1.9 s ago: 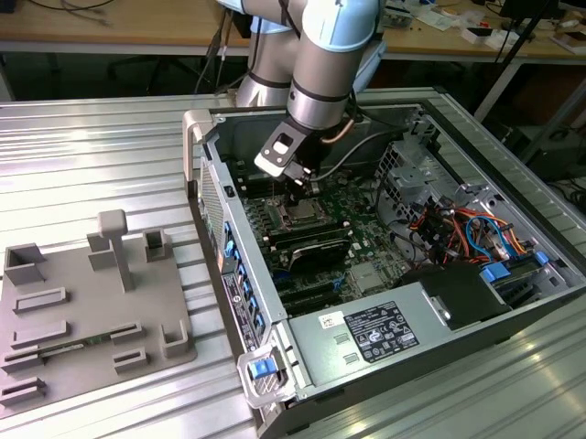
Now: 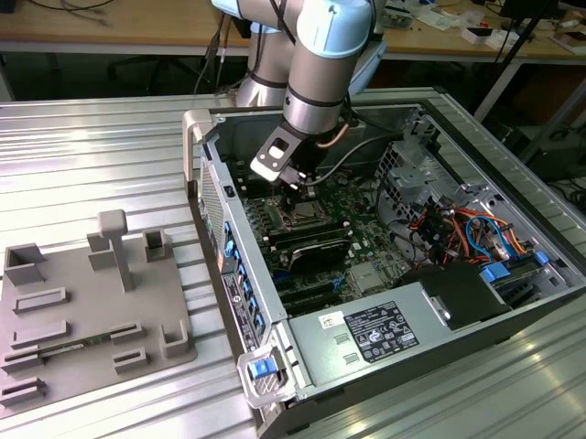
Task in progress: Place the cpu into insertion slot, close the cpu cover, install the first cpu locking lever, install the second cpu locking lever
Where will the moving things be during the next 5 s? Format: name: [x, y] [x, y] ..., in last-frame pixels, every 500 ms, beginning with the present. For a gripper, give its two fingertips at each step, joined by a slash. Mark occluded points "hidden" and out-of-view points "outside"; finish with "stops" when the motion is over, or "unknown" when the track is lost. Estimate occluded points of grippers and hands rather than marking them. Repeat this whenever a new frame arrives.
gripper: [291, 204]/[290, 203] [292, 203]/[292, 203] [293, 203]/[293, 202] [293, 203]/[293, 202] [294, 202]/[293, 202] [306, 200]/[306, 200] [308, 200]/[308, 199] [308, 200]/[308, 199] [309, 198]/[309, 198] stops

